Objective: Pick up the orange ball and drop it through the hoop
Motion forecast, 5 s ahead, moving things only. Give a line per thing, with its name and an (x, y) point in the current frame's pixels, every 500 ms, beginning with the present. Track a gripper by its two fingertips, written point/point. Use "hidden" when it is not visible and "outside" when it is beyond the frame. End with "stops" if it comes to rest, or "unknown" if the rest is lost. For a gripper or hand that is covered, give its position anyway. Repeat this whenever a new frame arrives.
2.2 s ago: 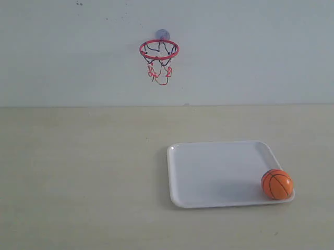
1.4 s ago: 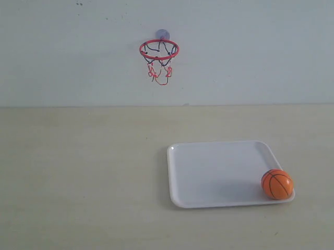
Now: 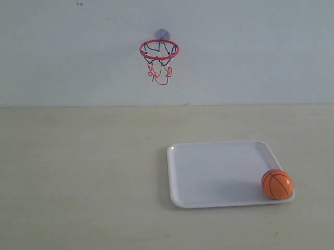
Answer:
small orange basketball: (277, 184) (277, 184) (277, 184) (277, 184) (277, 184) (277, 184) (276, 185) (267, 149) (241, 105) (215, 75) (195, 48)
robot's right gripper: outside outside (309, 145)/(309, 145) (283, 143)/(316, 142) (265, 170)/(296, 170) (266, 177)/(296, 174) (262, 182)/(292, 180) (256, 157)/(280, 157) (238, 107)/(259, 107) (211, 59)/(230, 61) (185, 61)/(202, 55)

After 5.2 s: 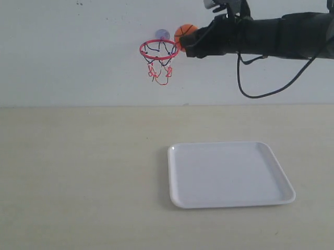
small orange basketball: (187, 37) (176, 29) (167, 29) (160, 33) (161, 34) (157, 73) (125, 94) (95, 104) (90, 111) (91, 119) (100, 124)
robot's right gripper: (181, 42)/(198, 34) (171, 30)/(188, 25) (164, 31)/(179, 29) (152, 36)/(167, 34) (155, 36)/(171, 33) (157, 36)/(179, 33) (169, 26)/(169, 26) (223, 57)/(223, 57) (244, 85)/(244, 85) (247, 87)/(247, 87) (263, 30)/(263, 30)

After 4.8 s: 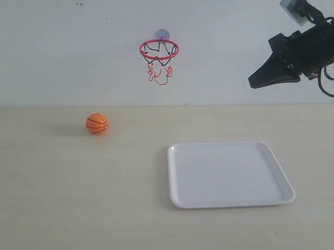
small orange basketball: (97, 123) (97, 122) (94, 117) stops
robot's right gripper: (250, 80)/(250, 80) outside outside outside outside outside outside outside outside stops

